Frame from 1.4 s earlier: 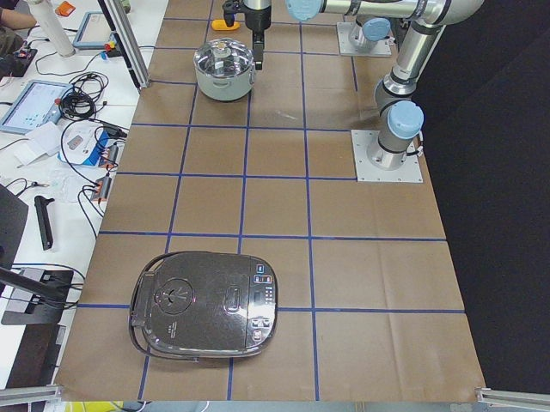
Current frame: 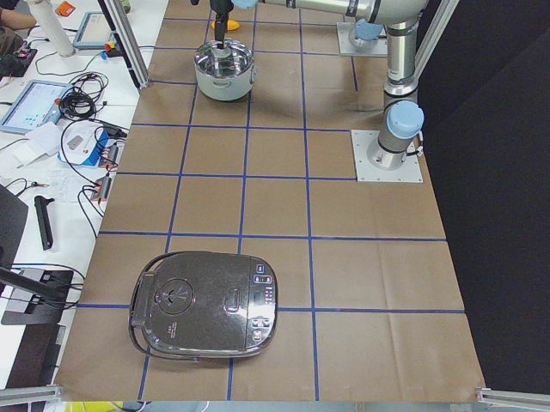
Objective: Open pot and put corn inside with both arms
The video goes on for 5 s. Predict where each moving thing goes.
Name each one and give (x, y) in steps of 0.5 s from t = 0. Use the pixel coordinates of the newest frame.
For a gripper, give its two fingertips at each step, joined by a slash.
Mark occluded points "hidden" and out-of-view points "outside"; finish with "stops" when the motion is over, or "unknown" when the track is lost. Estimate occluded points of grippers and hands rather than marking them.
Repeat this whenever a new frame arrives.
glass pot lid: (223, 57) (223, 57) (223, 57) (223, 57) (223, 55) (221, 57) (217, 87) (213, 118) (210, 142) (211, 148) (211, 150)
left gripper: (220, 48)/(221, 41) (212, 51)/(213, 44) (209, 54)/(210, 47) (216, 55)/(217, 49) (218, 51)/(218, 45) (218, 51)/(218, 47) (213, 83)/(214, 78) (209, 115)/(210, 109) (207, 139)/(207, 132) (208, 143)/(208, 136) (216, 115)/(217, 107)
right gripper: outside outside outside outside outside outside outside outside (226, 60)/(226, 55) (237, 24)/(237, 19) outside

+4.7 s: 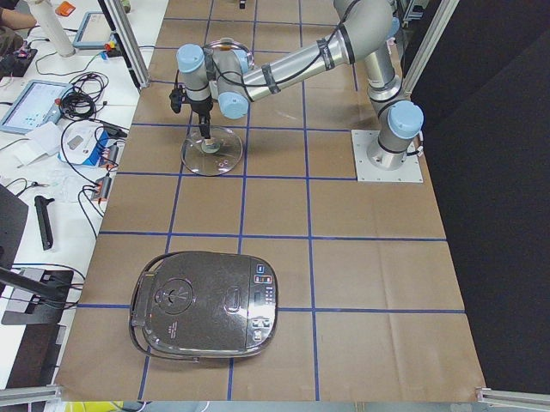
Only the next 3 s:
left gripper: (208, 145)/(208, 137) (222, 92)/(223, 85) (235, 78)/(236, 71) (248, 70)/(249, 63) (261, 62)/(261, 55) stops

